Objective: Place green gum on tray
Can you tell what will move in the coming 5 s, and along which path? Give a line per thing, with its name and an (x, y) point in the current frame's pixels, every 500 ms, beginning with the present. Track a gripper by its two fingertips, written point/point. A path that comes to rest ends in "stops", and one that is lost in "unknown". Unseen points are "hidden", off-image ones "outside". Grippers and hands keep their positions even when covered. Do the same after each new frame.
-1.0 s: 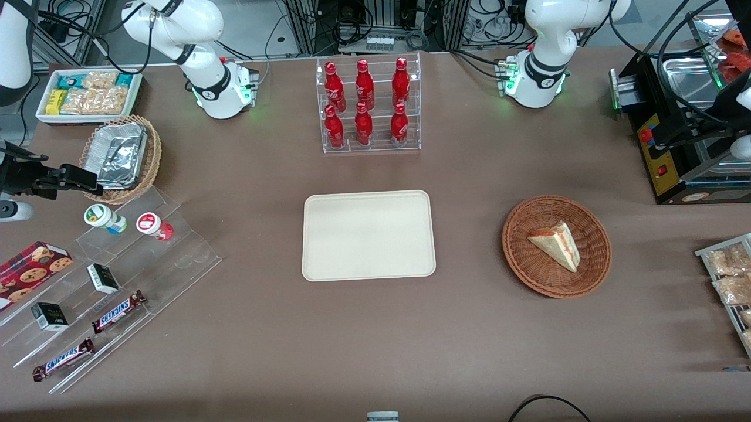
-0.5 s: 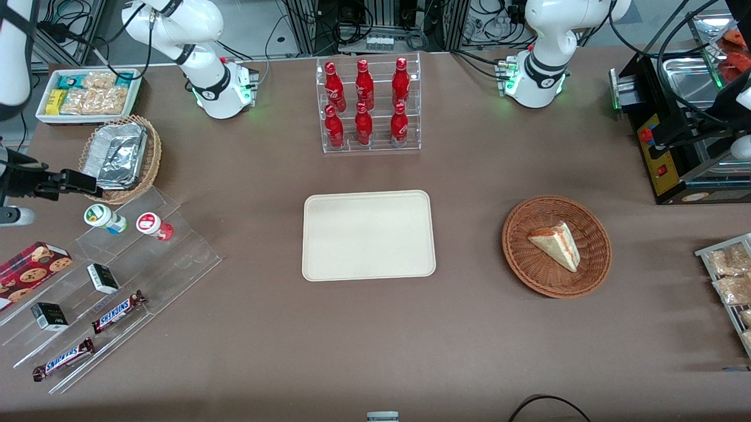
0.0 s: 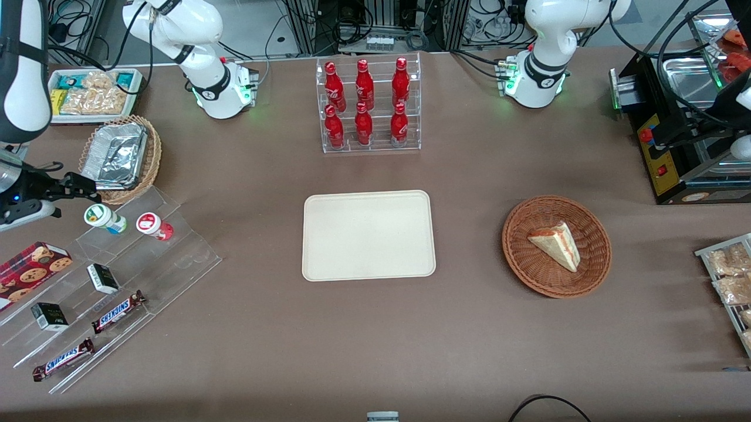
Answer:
green and white gum bottle: (104, 218) (104, 218) (104, 218) (102, 217) (98, 215) (120, 209) (183, 197) (245, 185) hidden hidden hidden
gripper: (62, 214)/(99, 201) (72, 220)/(106, 202) (79, 221)/(113, 203) (82, 223)/(115, 205) (92, 222)/(113, 211) (80, 212)/(102, 198) (141, 196)/(164, 183) (230, 183)/(254, 174) (319, 195)/(342, 190) (349, 214)/(371, 211) (356, 214)/(375, 213)

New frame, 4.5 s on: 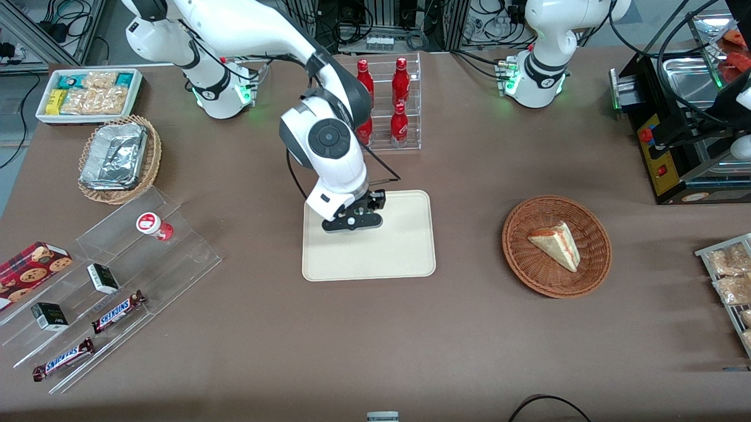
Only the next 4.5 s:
gripper: (350, 215)/(371, 212) (356, 213)/(375, 212) (361, 210)/(380, 209) (356, 217)/(375, 217) (356, 218)/(374, 218) (347, 219)/(377, 220) (308, 215)/(343, 212) (201, 200)/(238, 196) (97, 177)/(137, 173) (66, 176)/(107, 173)

